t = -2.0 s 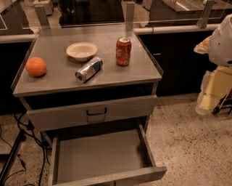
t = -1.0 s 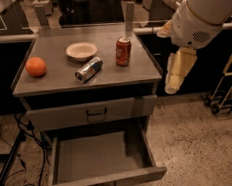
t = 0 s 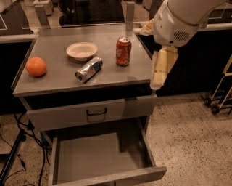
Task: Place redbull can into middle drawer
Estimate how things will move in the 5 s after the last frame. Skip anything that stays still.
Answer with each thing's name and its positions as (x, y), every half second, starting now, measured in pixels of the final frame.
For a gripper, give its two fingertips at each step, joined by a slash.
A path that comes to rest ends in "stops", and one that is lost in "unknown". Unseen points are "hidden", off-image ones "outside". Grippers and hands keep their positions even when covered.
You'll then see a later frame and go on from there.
robot gripper with yellow fingers: (155, 88)/(140, 32) (140, 77)/(125, 25) (128, 69)/(113, 20) (124, 69)/(108, 21) (120, 67)/(104, 20) (116, 66)/(98, 19) (113, 67)/(95, 22) (110, 70)/(86, 29) (108, 73)/(80, 35) (106, 76)/(78, 38) (100, 83)/(71, 46)

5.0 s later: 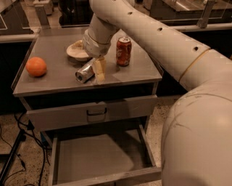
robot gripper with yellow fingers: (100, 83)/(71, 46) (103, 86)/(75, 51) (106, 89)/(78, 55) (109, 86)/(81, 50) (111, 82)/(84, 44) (111, 78)/(84, 40) (111, 73)/(83, 36) (110, 76)/(80, 41) (107, 80)/(78, 46) (108, 83)/(81, 50) (107, 83)/(85, 57)

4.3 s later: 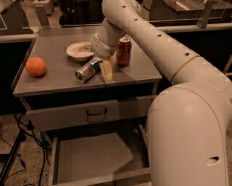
silver and blue Red Bull can: (89, 70) (89, 72) (89, 74) (90, 76) (90, 76) (87, 74) (83, 68) (83, 62) (87, 61) (87, 77) (88, 82)
robot gripper with yellow fingers: (108, 83)/(79, 48) (108, 83)/(84, 55) (107, 83)/(88, 62) (107, 83)/(91, 67) (107, 83)/(91, 67) (102, 78)/(89, 65) (96, 70)/(87, 59) (97, 65)/(88, 54) (101, 66)/(94, 52) (102, 82)/(96, 67) (103, 88)/(98, 74)

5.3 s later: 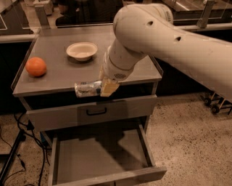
silver and blue Red Bull can: (90, 89) (90, 97) (89, 113) (87, 129) (85, 135) (85, 140) (85, 145) (86, 148) (86, 153) (87, 157) (87, 159)
robot gripper with yellow fingers: (104, 96)/(100, 81) (104, 105)/(101, 90) (102, 121)/(100, 106) (98, 138)/(97, 123) (96, 144)/(96, 130) (95, 149)/(95, 136) (94, 154)/(95, 141) (94, 156)/(95, 144) (94, 161)/(95, 149) (94, 165)/(95, 153) (94, 167)/(96, 156)

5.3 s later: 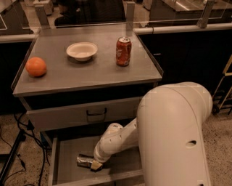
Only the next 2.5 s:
robot gripper with yellow fingers: (94, 169)/(96, 158) (94, 171)/(97, 161) (94, 173)/(96, 162) (94, 173)/(97, 162) (95, 170)/(98, 159) (93, 175)/(99, 154)

